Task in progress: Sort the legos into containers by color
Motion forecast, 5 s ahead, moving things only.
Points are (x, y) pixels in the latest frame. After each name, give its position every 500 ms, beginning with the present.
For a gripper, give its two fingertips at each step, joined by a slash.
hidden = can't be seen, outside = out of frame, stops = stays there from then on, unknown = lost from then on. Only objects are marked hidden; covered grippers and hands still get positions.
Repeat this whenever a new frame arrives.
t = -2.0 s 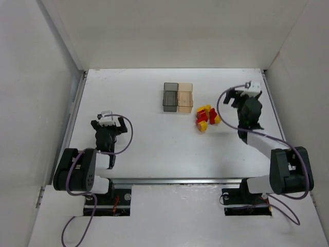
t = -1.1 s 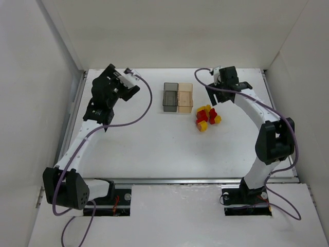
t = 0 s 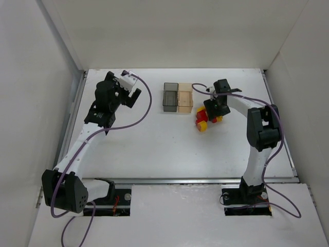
long yellow lego brick: hidden (210, 103) (196, 81) (163, 94) (157, 110) hidden (94, 76) hidden hidden hidden hidden
red curved lego brick: hidden hidden hidden (171, 90) hidden (118, 98) (98, 77) (100, 80) hidden hidden hidden
red wedge lego brick: (214, 118) (216, 113) hidden hidden (171, 93) (169, 93) hidden (186, 97) (187, 94) (185, 85) (184, 81)
small yellow lego brick: (219, 118) (222, 112) (207, 92) hidden hidden hidden (179, 108) (190, 98) (191, 94) (190, 85) (190, 81)
robot's left gripper: (115, 81)/(133, 93) (124, 83)/(141, 97) (139, 80)/(153, 96) (156, 72)/(164, 93) (159, 81)/(163, 102) (144, 77)/(152, 94) (116, 87)/(132, 94) (88, 62)/(106, 62) (84, 78)/(100, 77) (89, 77)/(104, 74) (86, 81)/(98, 76)
robot's right gripper: (211, 120)/(220, 116) (212, 113)/(222, 110) (196, 90)/(206, 85) (166, 102)/(172, 92) (166, 101)/(172, 92) (164, 105)/(170, 97) (169, 115)/(178, 110) (182, 96)/(192, 93) (183, 94)/(193, 92) (180, 84)/(190, 83) (179, 79)/(189, 78)

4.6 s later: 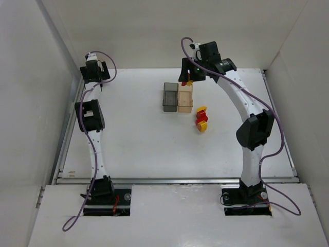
long yellow lego brick: hidden hidden hidden hidden (133, 82) (143, 103) (149, 100) (151, 96) (153, 93) (152, 93) (167, 86)
red curved lego brick: hidden hidden hidden hidden (133, 86) (141, 107) hidden hidden (152, 98) (151, 97) (163, 91)
red wedge lego brick: (184, 83) (185, 80) (185, 78) (195, 89) (216, 109) (221, 111) stops
small yellow lego brick: (190, 83) (190, 80) (191, 78) (200, 90) (221, 111) (226, 113) stops
robot's left gripper: (89, 78)/(104, 74) (87, 81)/(98, 77) (97, 79)/(103, 77) (112, 80)/(117, 81) (132, 84)/(135, 89) (140, 102)/(140, 110) (145, 98)/(144, 106) (152, 91)/(150, 100) (156, 91)/(154, 100) (157, 90)/(154, 107) (143, 80)/(150, 98)
robot's right gripper: (179, 80)/(190, 79) (179, 78)/(189, 77) (180, 74)/(190, 73) (188, 90)/(199, 91) (215, 107)/(225, 112) (217, 110)/(230, 114) (189, 87)/(202, 85) (160, 94)/(164, 87) (154, 97)/(156, 92) (154, 96)/(155, 95) (173, 89)/(176, 87)

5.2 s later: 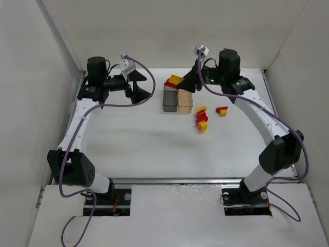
long yellow lego brick: (176, 80) (170, 85) (167, 88) (165, 90) (164, 91) (178, 79) (188, 77) (186, 98) (185, 100) stops
red curved lego brick: (171, 84) (166, 90) (162, 93) (161, 94) (160, 95) (154, 98) (148, 99) (148, 97) (159, 92) (167, 91) (168, 96)
robot's left gripper: (147, 79)/(153, 94) (156, 83)/(158, 96) (157, 82)/(160, 99) (159, 86)/(161, 99) (160, 92)/(161, 98) (153, 106)/(155, 110) (143, 101)/(146, 104) (143, 98)/(147, 101) (159, 91)/(163, 94) (163, 93)/(168, 94) (165, 89)/(171, 91)
robot's right gripper: (176, 86)/(178, 82) (170, 91)/(172, 86) (167, 94)/(169, 89) (165, 97)/(166, 92) (165, 95)/(167, 91) (170, 85)/(172, 81) (188, 85)/(192, 86) (183, 90)/(191, 93) (184, 89)/(193, 93) (197, 83)/(208, 87) (200, 86)/(211, 90)

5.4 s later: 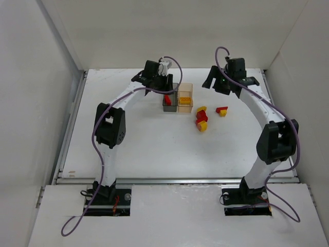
red wedge lego brick: (222, 109) (222, 109) (222, 109) (222, 108) (216, 97) (190, 79) (174, 87) (167, 93) (163, 99) (161, 100) (160, 102)
small yellow lego brick: (223, 113) (223, 113) (223, 113) (223, 112) (218, 101) (190, 85) (175, 93) (172, 95) hidden hidden hidden
robot's left gripper: (166, 91)/(173, 92) (164, 79)/(170, 84) (163, 81)/(169, 86) (162, 83)/(168, 88) (164, 86)/(169, 93) (162, 76)/(158, 90) (160, 89)/(155, 99) (165, 93)/(160, 103) (161, 95)/(156, 103) (160, 96)/(155, 104) (158, 98)/(155, 103)
robot's right gripper: (204, 86)/(216, 90) (227, 103)/(238, 106) (218, 116)/(229, 117) (221, 114)/(229, 114) (217, 103)/(223, 102) (187, 87)/(190, 84) (172, 94)/(175, 92) (166, 100)/(169, 99) (162, 106)/(165, 105) (160, 108)/(163, 107) (159, 108)/(162, 107)

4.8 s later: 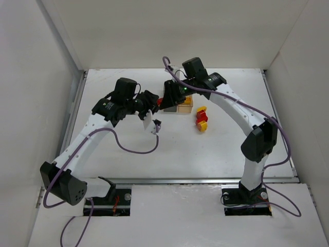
red wedge lego brick: (160, 101) (159, 102) (163, 102) (153, 96) (159, 90) (167, 91) (172, 96) stops
small yellow lego brick: hidden hidden hidden (174, 106) (190, 98) (198, 94) (198, 93) (193, 93) (190, 95) (187, 104) (188, 109)
robot's left gripper: (159, 98)/(155, 103) (158, 99)/(155, 104) (161, 97)/(158, 102) (148, 92)/(145, 97) (156, 75)/(159, 79) (163, 95)/(167, 95) (160, 95)/(172, 97) (152, 73)/(167, 80) (138, 69)/(155, 78) (139, 70)/(156, 79) (140, 66)/(156, 75)
robot's right gripper: (159, 108)/(163, 107) (159, 108)/(162, 107) (164, 108)/(168, 108) (173, 107)/(177, 107) (196, 93)/(201, 94) (195, 94)/(200, 95) (195, 94)/(200, 95) (187, 88)/(192, 89) (181, 92)/(194, 93) (183, 93)/(197, 93) (192, 121)/(206, 118)

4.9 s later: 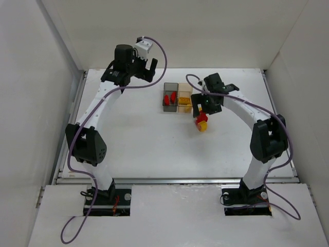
red lego stack with yellow cap: (202, 115) (202, 115) (202, 115) (192, 103) (177, 111) (169, 117) (168, 116) (166, 117) (162, 115) (160, 113) (160, 113)
round yellow lego with orange print: (203, 126) (203, 126) (203, 127) (197, 117) (186, 125) (180, 131) (179, 130) (177, 131) (183, 135) (190, 133) (191, 124)
robot's left gripper: (138, 64)/(155, 73) (143, 67)/(159, 77) (144, 68)/(160, 78) (150, 83)/(155, 103) (163, 92)/(158, 109) (165, 102)/(158, 116) (164, 107)/(159, 119) (164, 112)/(161, 117) (160, 112)/(158, 117) (155, 107)/(153, 111) (154, 108)/(152, 112)
robot's right gripper: (194, 116)/(208, 114) (195, 124)/(208, 122) (198, 126)/(204, 124) (194, 116)/(198, 113) (179, 125)/(181, 121) (177, 129)/(179, 125) (176, 128)/(177, 124) (174, 129)/(176, 126) (176, 131)/(178, 128) (187, 132)/(191, 130) (190, 129)/(195, 128)

